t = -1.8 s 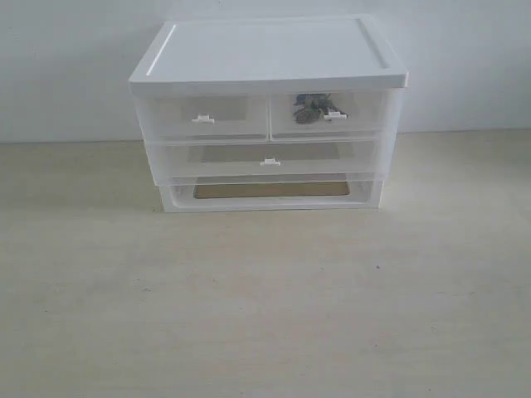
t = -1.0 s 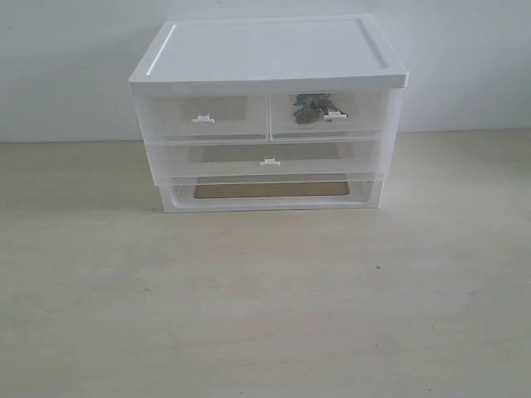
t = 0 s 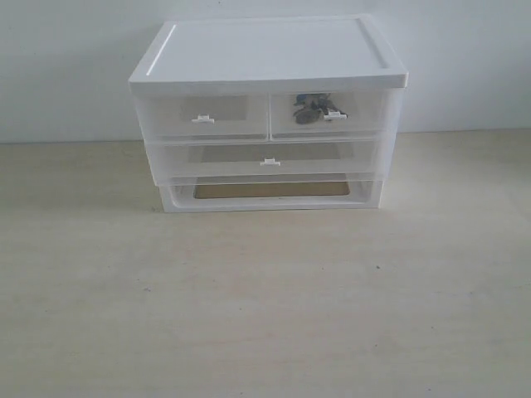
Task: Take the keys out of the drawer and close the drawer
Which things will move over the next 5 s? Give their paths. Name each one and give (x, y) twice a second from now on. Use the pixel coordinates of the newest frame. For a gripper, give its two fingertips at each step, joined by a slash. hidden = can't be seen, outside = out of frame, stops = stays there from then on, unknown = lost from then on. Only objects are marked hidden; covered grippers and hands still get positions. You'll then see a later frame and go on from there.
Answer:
small clear plastic drawer: (331, 112) (331, 112) (331, 112) (331, 112) (330, 112) (330, 112) (330, 112) (331, 112) (337, 112) (344, 113) (352, 113)
white plastic drawer cabinet: (269, 113) (269, 113) (269, 113) (269, 113) (268, 113) (268, 113) (268, 113) (269, 113) (275, 113) (282, 113) (289, 113)
robot's left gripper: outside (24, 41)/(27, 43) (116, 101)/(118, 103) (160, 119)/(162, 120) (163, 121)/(164, 122) (161, 119)/(163, 121) (161, 119)/(163, 121) (162, 119)/(164, 121) (163, 120)/(165, 121) (163, 120)/(165, 122) (169, 120)/(171, 121)
robot's right gripper: outside outside (503, 40)/(504, 40) (448, 86)/(449, 86) (372, 105)/(373, 105) (339, 124)/(367, 100) (349, 150)/(356, 113) (321, 135)/(326, 98) (329, 124)/(329, 109) (332, 116)/(332, 114) (348, 125)/(348, 124)

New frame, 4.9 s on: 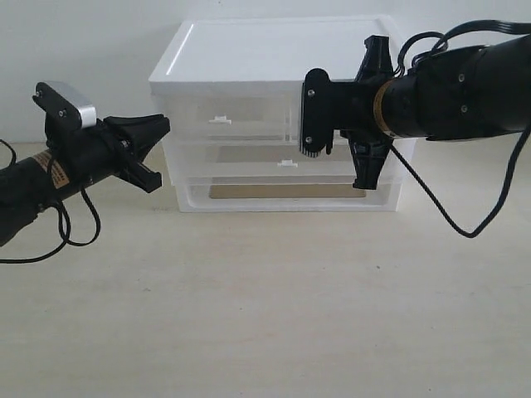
bunch of keys with blue fob: hidden hidden hidden hidden (353, 109) (332, 111) (318, 112) (316, 111) stops
small clear plastic drawer: (349, 114) (361, 112) (368, 111) (369, 112) (370, 112) (347, 113) (332, 114) stops
white plastic drawer cabinet: (287, 114) (298, 112) (304, 112) (305, 112) (306, 112) (284, 113) (270, 114) stops
robot's left gripper: (167, 120)/(169, 121) (225, 116)/(227, 118) (231, 118)/(232, 119) (232, 117)/(234, 118) (209, 99)/(211, 101) (201, 83)/(203, 85) stops
robot's right gripper: (348, 124)/(348, 123) (354, 121)/(354, 120) (341, 127)/(341, 126) (338, 109)/(338, 108) (524, 70)/(525, 70) (416, 112)/(416, 112) (385, 75)/(385, 75) (412, 38)/(413, 38) (349, 112)/(365, 134) (332, 112)/(340, 140) (337, 107)/(341, 121)

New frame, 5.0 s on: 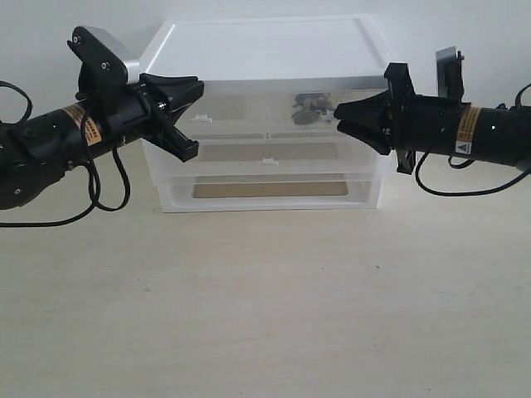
bunch of keys with blue fob: (314, 109) (314, 111) (314, 113) (317, 133) (318, 155) (318, 162) stops
small clear plastic drawer: (329, 112) (330, 115) (330, 117) (334, 135) (337, 150) (338, 155) stops
robot's left gripper: (199, 83)/(201, 84) (199, 82)/(201, 84) (198, 82)/(200, 84) (207, 88)/(209, 90) stops
robot's right gripper: (337, 109)/(341, 121) (338, 117)/(339, 118) (333, 129)/(333, 130) (338, 163)/(339, 164) (340, 191)/(340, 192) (339, 197)/(340, 198) (324, 228)/(336, 244) (308, 188)/(317, 188) (366, 64)/(402, 62) (372, 33)/(419, 4) (303, 130)/(337, 108)

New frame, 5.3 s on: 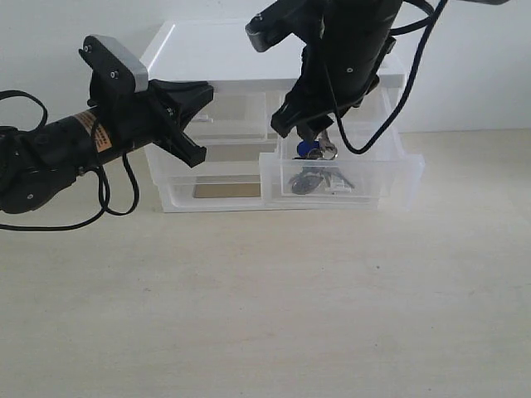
bunch of keys with blue fob: (319, 163) (319, 165) (317, 166) (317, 167) (318, 167) (323, 165) (330, 156) (338, 147) (342, 145) stops
robot's right gripper: (304, 137)/(334, 112) (312, 154)/(342, 135) (305, 153)/(312, 149) (313, 111)/(314, 110) (297, 165)/(325, 148) (331, 155)/(342, 147) (336, 122)/(343, 117) (321, 111)/(329, 105) (311, 157)/(338, 135) (313, 130)/(341, 108) (322, 152)/(348, 129)

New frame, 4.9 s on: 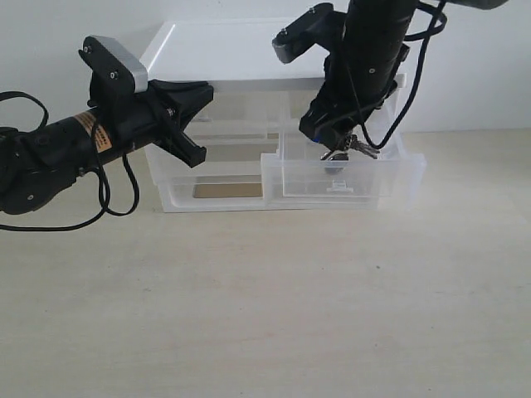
bunch of keys with blue fob: (344, 146) (337, 154) (338, 149) (339, 149) (340, 153) (340, 154) (340, 155) (340, 155) (342, 158) (332, 136) (331, 85)
robot's right gripper: (328, 145)/(354, 121) (313, 158)/(340, 137) (326, 143)/(335, 135) (321, 130)/(349, 109) (325, 159)/(356, 132) (336, 139)/(336, 139) (331, 99)/(333, 97) (329, 151)/(355, 128) (325, 163)/(346, 145) (325, 135)/(333, 127) (319, 60)/(329, 50)

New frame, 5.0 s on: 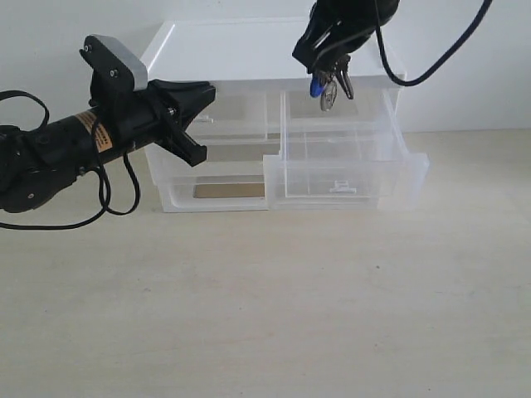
bunch of keys with blue fob: (331, 85) (268, 104) (256, 261) (248, 277) (239, 287) (234, 289) stops
small clear plastic drawer: (344, 156) (344, 156) (344, 156) (342, 151) (340, 147) (340, 146) (340, 146) (338, 139) (336, 130) (334, 120) (331, 112)
robot's right gripper: (319, 60)/(329, 50) (253, 73)/(263, 61) (234, 241)/(243, 226) (225, 251)/(232, 237) (208, 218)/(231, 179) (265, 170)/(265, 170) (325, 209)/(326, 209) (351, 163)/(351, 163) (347, 124)/(347, 124) (362, 110)/(363, 109) (349, 104)/(350, 104)

